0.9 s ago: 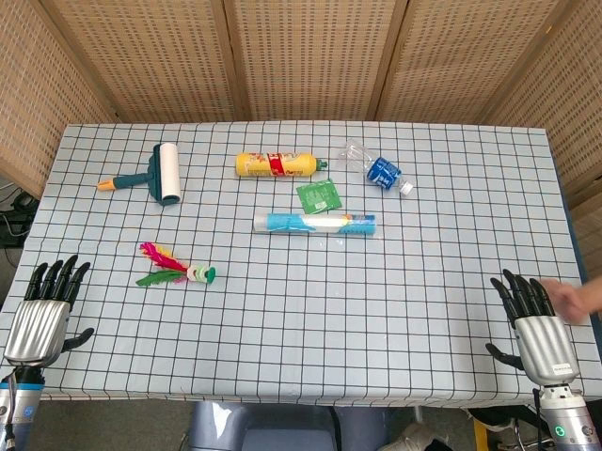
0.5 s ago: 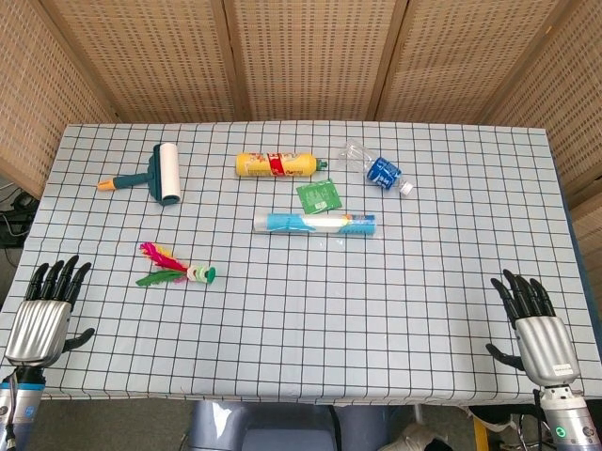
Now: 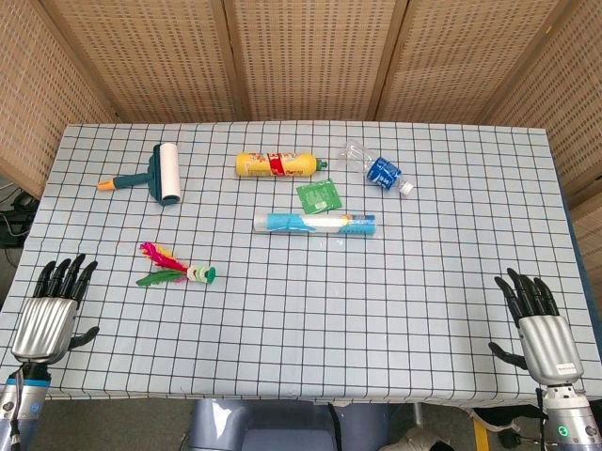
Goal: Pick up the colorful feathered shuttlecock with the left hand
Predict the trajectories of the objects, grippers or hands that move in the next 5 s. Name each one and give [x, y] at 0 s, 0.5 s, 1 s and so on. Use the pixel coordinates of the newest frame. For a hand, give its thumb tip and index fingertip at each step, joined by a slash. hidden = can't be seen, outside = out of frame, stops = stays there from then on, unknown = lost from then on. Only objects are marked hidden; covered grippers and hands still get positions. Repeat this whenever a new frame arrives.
colorful feathered shuttlecock: [177, 268] [177, 268] [177, 268] [177, 268] [177, 268] [175, 269] [173, 260] [167, 240] [175, 247] [183, 249] [189, 246]
left robot hand: [98, 328]/[96, 262] [120, 293]/[126, 254] [135, 281]/[139, 255] [150, 273]/[153, 256] [157, 273]/[161, 258] [157, 273]/[160, 260] [157, 259]/[160, 247] [163, 239]/[167, 224] [165, 242]/[175, 215] [159, 247]/[170, 202] [149, 252]/[156, 190]
right robot hand: [490, 343]/[496, 277] [492, 342]/[499, 276] [492, 341]/[499, 275] [493, 340]/[500, 274] [493, 339]/[501, 274] [494, 339]/[502, 273] stops

